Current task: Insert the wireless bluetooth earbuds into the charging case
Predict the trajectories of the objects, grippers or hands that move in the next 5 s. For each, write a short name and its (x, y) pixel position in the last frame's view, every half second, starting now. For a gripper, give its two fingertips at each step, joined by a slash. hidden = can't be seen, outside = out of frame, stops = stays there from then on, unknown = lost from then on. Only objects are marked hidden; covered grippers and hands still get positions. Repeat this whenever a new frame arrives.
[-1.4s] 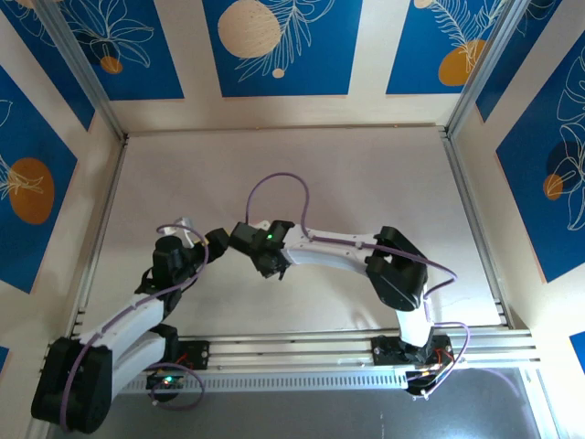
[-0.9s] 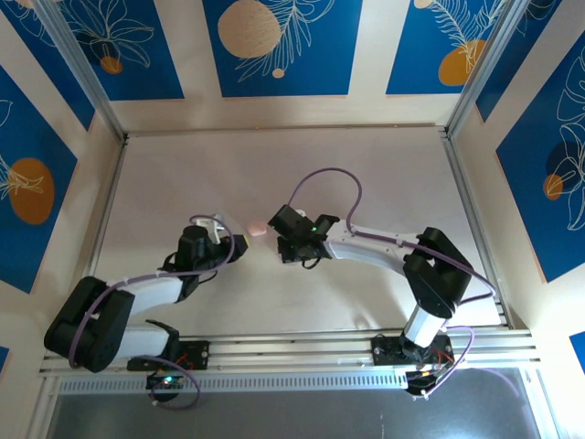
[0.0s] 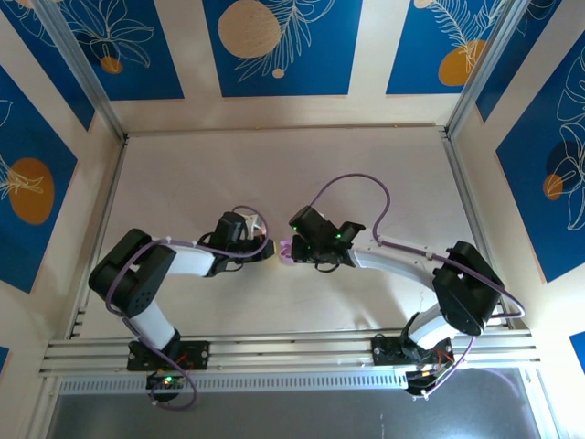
robot's left gripper: (275, 249)/(276, 248) (280, 253)/(281, 253) (285, 257)/(286, 257) (272, 246)/(277, 247) (243, 237)/(267, 240) (237, 235)/(261, 238) (237, 236)/(261, 238) (237, 236)/(261, 238) (237, 236)/(261, 238) (245, 241)/(269, 244) (262, 243)/(281, 247)
robot's right gripper: (297, 251)/(302, 251) (298, 250)/(303, 250) (300, 250)/(305, 251) (299, 252)/(304, 253) (291, 247)/(295, 248) (290, 248)/(294, 249) (289, 248)/(294, 249) (289, 250)/(295, 251) (289, 247)/(298, 248) (311, 244)/(319, 246) (327, 245)/(334, 248)

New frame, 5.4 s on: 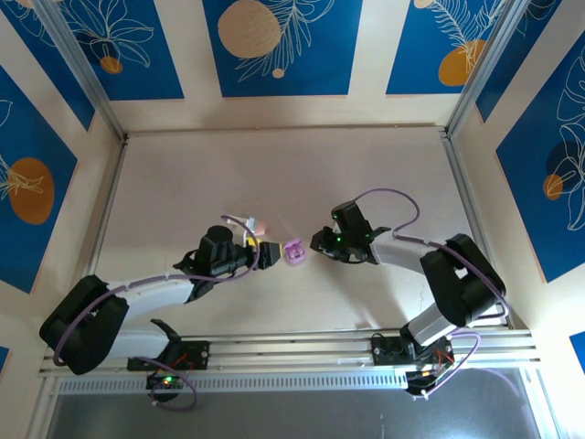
robot's left gripper: (262, 242)/(281, 246) (261, 240)/(280, 245) (261, 239)/(280, 244) (260, 238)/(280, 243) (260, 237)/(279, 243) (254, 237)/(275, 243) (249, 238)/(272, 244) (255, 242)/(265, 243) (255, 242)/(263, 242) (255, 242)/(263, 243) (250, 239)/(265, 240)
robot's right gripper: (313, 245)/(319, 247) (307, 246)/(312, 248) (302, 249)/(307, 251) (300, 252)/(304, 254) (302, 253)/(306, 255) (305, 251)/(310, 253) (303, 240)/(310, 242) (287, 233)/(292, 234) (284, 239)/(289, 240) (283, 249)/(288, 249) (281, 258)/(288, 259)

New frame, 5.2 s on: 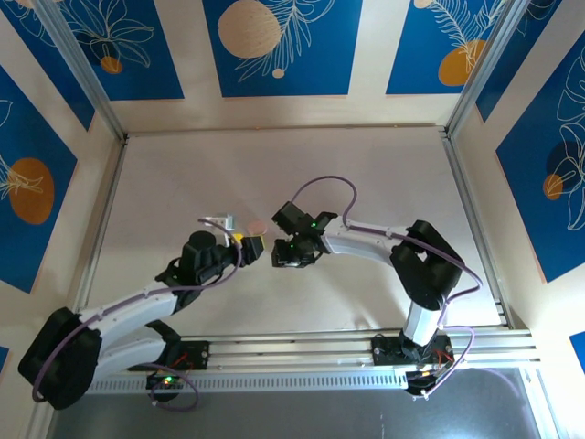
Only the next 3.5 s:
robot's left gripper: (242, 235)/(261, 237) (235, 234)/(255, 235) (235, 235)/(255, 236) (235, 236)/(257, 238) (217, 226)/(245, 231) (187, 226)/(221, 228) (170, 215)/(205, 212) (167, 222)/(199, 221)
robot's right gripper: (278, 263)/(286, 263) (282, 267)/(290, 266) (283, 249)/(291, 249) (283, 238)/(290, 238) (291, 241)/(313, 239) (354, 236)/(388, 237) (390, 222)/(421, 233) (395, 214)/(423, 225)

